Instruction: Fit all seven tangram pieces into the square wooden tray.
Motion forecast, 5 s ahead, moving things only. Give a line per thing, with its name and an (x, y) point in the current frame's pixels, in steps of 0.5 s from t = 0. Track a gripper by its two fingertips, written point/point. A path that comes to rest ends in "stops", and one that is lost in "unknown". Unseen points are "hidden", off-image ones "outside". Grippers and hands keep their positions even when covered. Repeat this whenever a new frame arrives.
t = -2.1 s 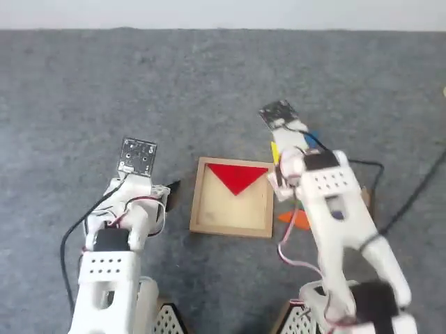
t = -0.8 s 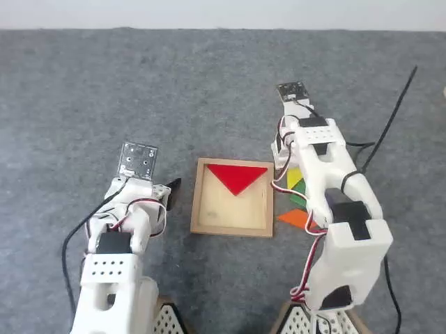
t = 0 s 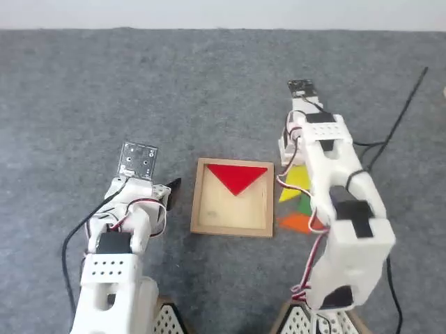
yellow triangle: (300, 184) (299, 180) (298, 182) (303, 180) (308, 177) (309, 177) (307, 179) (307, 178) (307, 177) (307, 176) (305, 183)
right gripper: (295, 169)/(316, 166) (288, 180)/(314, 178) (281, 182)/(308, 181) (286, 177)/(311, 175) (291, 173)/(314, 169) (300, 177)/(319, 175) (296, 182)/(317, 179) (296, 181)/(316, 178) (298, 178)/(315, 175) (301, 172)/(316, 170) (305, 169)/(321, 168)

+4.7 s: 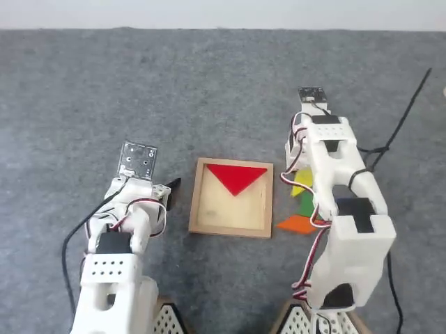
yellow triangle: (307, 175) (304, 188) (304, 191) (303, 191) (303, 192) (302, 193) (308, 184) (314, 176) (319, 167) (305, 166) (271, 168)
orange parallelogram: (298, 225) (300, 235) stops
green square: (311, 205) (311, 215) (311, 217) (311, 217) (311, 217) (311, 217) (312, 218) (313, 218) (314, 219) (314, 219) hidden
right gripper: (302, 169)/(316, 167) (308, 169)/(324, 168) (299, 189)/(318, 186) (296, 192)/(315, 189) (296, 191)/(313, 188) (296, 189)/(312, 187) (304, 176)/(317, 175) (311, 163)/(322, 163) (318, 150)/(328, 151) (303, 157)/(312, 158) (269, 166)/(277, 164)

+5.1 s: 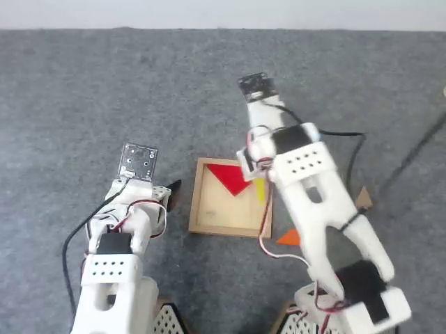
yellow triangle: (259, 169) (238, 159) (238, 142) (235, 142) (231, 141) (229, 160) (226, 179) (224, 198) (223, 201) (221, 203) (220, 205)
red triangle: (236, 176) (236, 176) (236, 176) (236, 176) (236, 176) (236, 176) (236, 176) (236, 176) (237, 180) (237, 184) (237, 189)
right gripper: (256, 168)/(264, 166) (235, 157)/(244, 159) (236, 159)/(251, 164) (231, 153)/(244, 152) (227, 148)/(238, 141) (225, 164)/(235, 157) (222, 181)/(232, 174) (220, 198)/(229, 191) (217, 197)/(227, 191) (214, 196)/(224, 191) (213, 196)/(223, 191)

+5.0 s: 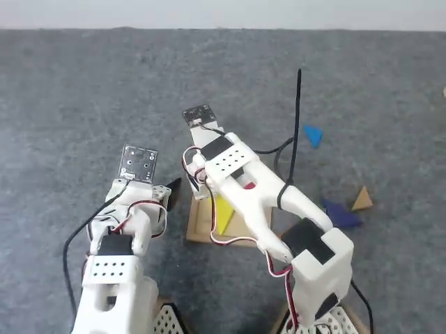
yellow triangle: (220, 205) (219, 205) (222, 206) (215, 208) (208, 211) (207, 209) (208, 206) (217, 193) stops
square wooden tray: (231, 206) (230, 209) (230, 209) (230, 209) (230, 209) (231, 208) (231, 206) (238, 198) stops
red triangle: (237, 189) (235, 192) (236, 191) (236, 191) (236, 191) hidden hidden (244, 176) stops
right gripper: (213, 196)/(223, 191) (216, 194)/(226, 191) (221, 194)/(232, 191) (219, 196)/(229, 192) (217, 198)/(227, 193) (215, 202)/(226, 197) (215, 207)/(225, 201) (223, 189)/(233, 183) (307, 180)/(318, 178) (308, 212)/(318, 207) (307, 236)/(318, 227)

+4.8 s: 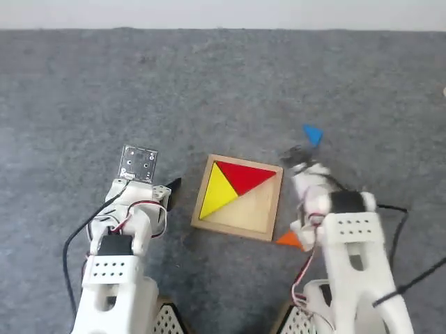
orange parallelogram: (300, 237) (299, 237) (304, 221) (313, 194) (314, 190) (314, 191) hidden hidden (330, 188) (327, 193) (329, 195)
right gripper: (308, 231)/(318, 225) (307, 244)/(318, 230) (316, 232)/(329, 217) (331, 198)/(344, 190) (327, 195)/(342, 189) (318, 202)/(335, 197) (321, 196)/(338, 191) (323, 187)/(339, 184) (326, 191)/(343, 185) (324, 197)/(340, 189) (329, 194)/(344, 184)

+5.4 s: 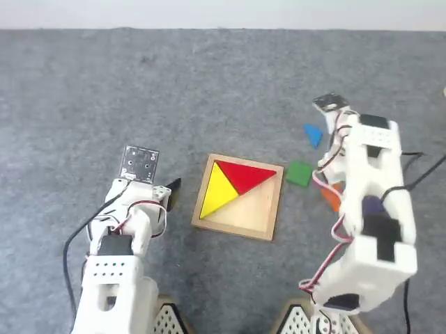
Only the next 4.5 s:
orange parallelogram: (334, 194) (335, 194) hidden hidden hidden hidden hidden (346, 189) stops
right gripper: (338, 186)/(351, 176) (328, 200)/(348, 186) (324, 204)/(346, 188) (321, 204)/(345, 188) (334, 198)/(350, 183) (338, 202)/(354, 186) (340, 198)/(356, 182) (344, 190)/(359, 176) (342, 195)/(357, 181) (340, 200)/(355, 186)

